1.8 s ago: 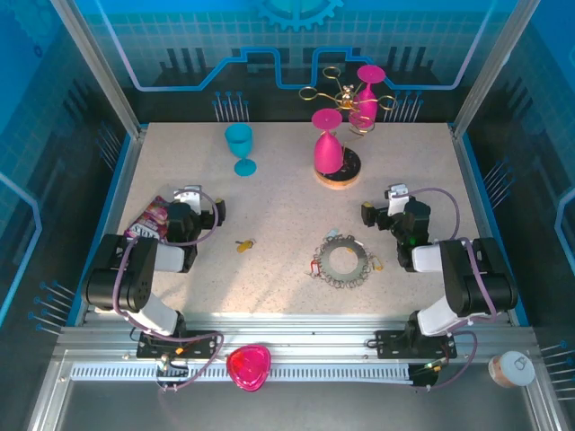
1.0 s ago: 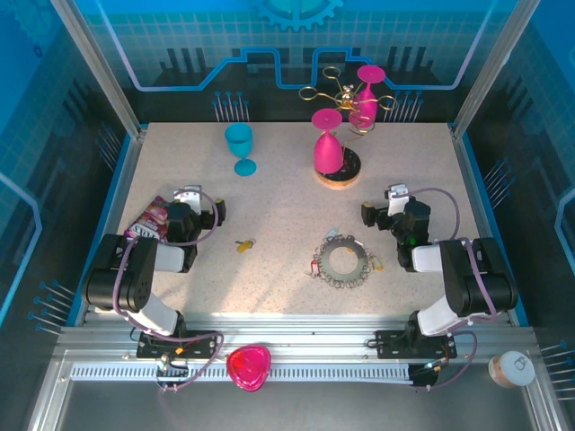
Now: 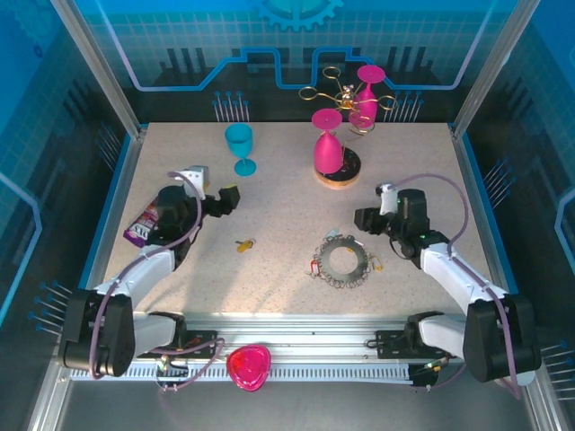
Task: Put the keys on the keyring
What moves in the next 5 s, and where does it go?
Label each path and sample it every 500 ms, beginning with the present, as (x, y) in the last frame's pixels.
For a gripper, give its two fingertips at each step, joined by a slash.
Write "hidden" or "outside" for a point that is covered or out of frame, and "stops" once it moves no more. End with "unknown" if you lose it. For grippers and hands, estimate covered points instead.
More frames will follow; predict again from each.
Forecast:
robot's left gripper: (210, 182)/(235, 185) (265, 208)/(283, 217) (302, 224)/(309, 237) (316, 239)/(317, 248) (321, 243)/(321, 248) (321, 248)/(321, 252) (319, 247)/(320, 253) (319, 246)/(319, 252) (319, 249)/(319, 253) (318, 253)/(318, 255) (318, 254)/(318, 254)
robot's right gripper: (356, 212)/(369, 211) (329, 244)/(338, 242) (347, 234)/(357, 233) (350, 240)/(359, 239) (352, 241)/(361, 240) stops

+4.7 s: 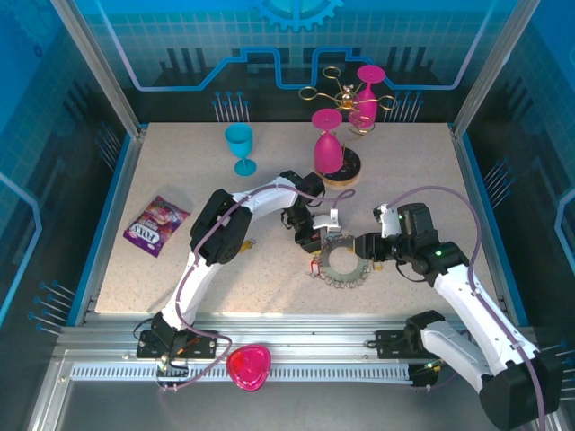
metal keyring disc with keys: (343, 260) (344, 258) (344, 255) (337, 250) (327, 243) (323, 236) (319, 236) (317, 241) (312, 245) (308, 249) (309, 253)
robot's left gripper: (318, 254)/(318, 254) (319, 251)/(319, 251) (325, 240)/(325, 240) (323, 235)/(323, 235) (315, 231)/(315, 231) (313, 222)/(313, 222) (313, 228)/(313, 228) (313, 229)/(313, 229) (313, 229)/(313, 229) (309, 230)/(309, 237) (308, 239)/(308, 239)
robot's right gripper: (355, 244)/(365, 243) (356, 243)/(365, 242) (353, 235)/(362, 233) (348, 224)/(358, 219) (339, 221)/(351, 209) (325, 234)/(330, 222) (320, 235)/(322, 228) (317, 234)/(319, 228) (315, 232)/(315, 231) (315, 236)/(315, 236) (311, 239)/(311, 238)

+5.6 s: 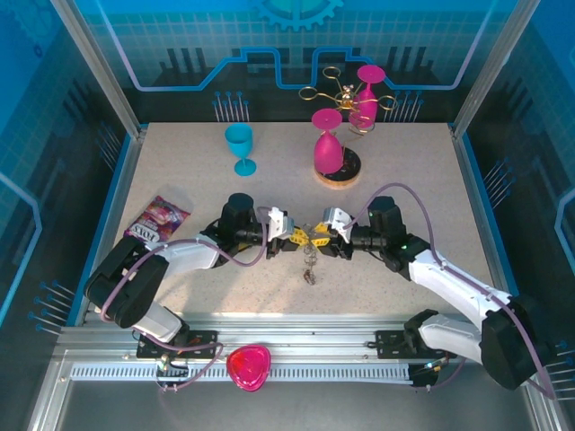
robot's right gripper: (313, 241)/(316, 231) (311, 241)/(312, 237) (311, 240)/(311, 239) (308, 242)/(308, 239) (312, 245)/(314, 235) (307, 244)/(309, 238) (307, 242)/(307, 242) (307, 245)/(307, 244) (307, 244)/(307, 244) (306, 247)/(307, 240) (303, 245)/(303, 245)

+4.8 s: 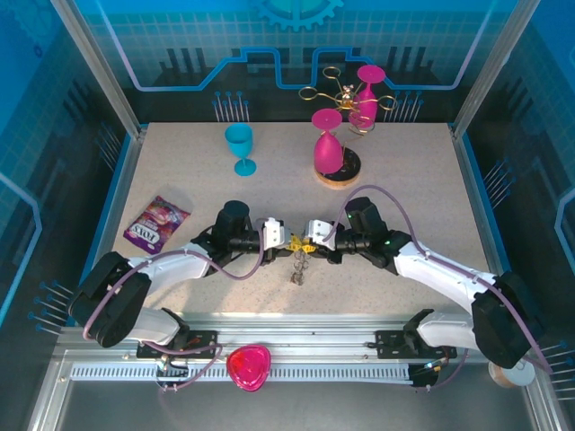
metal keyring disc with keys: (300, 258) (303, 258) (303, 258) (303, 258) (304, 258) (306, 259) (310, 259) stops
robot's left gripper: (301, 246)/(301, 246) (300, 240)/(300, 254) (294, 245)/(295, 253) (296, 245)/(297, 252) (297, 249)/(297, 249) (296, 250)/(296, 250) (296, 244)/(296, 255) (263, 219)/(273, 228) (240, 238)/(253, 241) (246, 231)/(256, 228) (245, 238)/(255, 232)

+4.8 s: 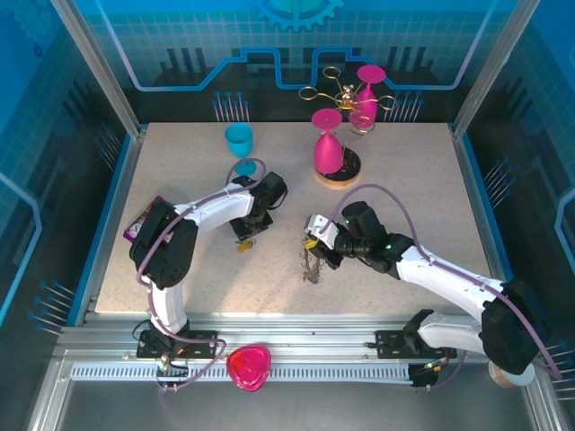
robot's left gripper: (244, 235)/(253, 230) (247, 241)/(255, 235) (250, 242)/(255, 237) (250, 241)/(251, 240) (252, 238)/(256, 236) (242, 243)/(252, 243) (245, 242)/(249, 242) (245, 243)/(248, 243) (245, 243)/(248, 243) stops

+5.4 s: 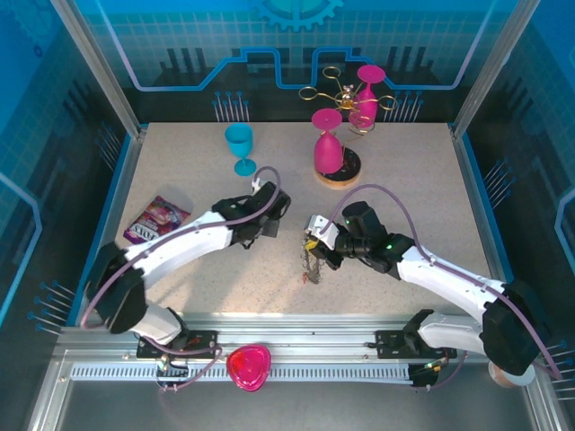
metal keyring disc with keys: (312, 257) (303, 260) (299, 264) (299, 268) (301, 269) (301, 268) (299, 265) (299, 261) (302, 256) (303, 249) (302, 245)
robot's left gripper: (263, 218)/(263, 218) (282, 232)/(282, 232) (290, 241)/(290, 241) (294, 250)/(294, 250) (296, 253)/(296, 254) (294, 253)/(294, 253) (294, 250)/(294, 250) (293, 246)/(293, 246) (294, 242)/(294, 242) stops
robot's right gripper: (308, 246)/(308, 245) (307, 248)/(307, 248) (307, 254)/(307, 254) (304, 257)/(304, 256) (303, 257)/(303, 257) (303, 255)/(303, 255) (302, 251)/(302, 250) (301, 245)/(301, 244) (301, 239)/(302, 239) (302, 235)/(302, 234) (303, 224)/(304, 224)

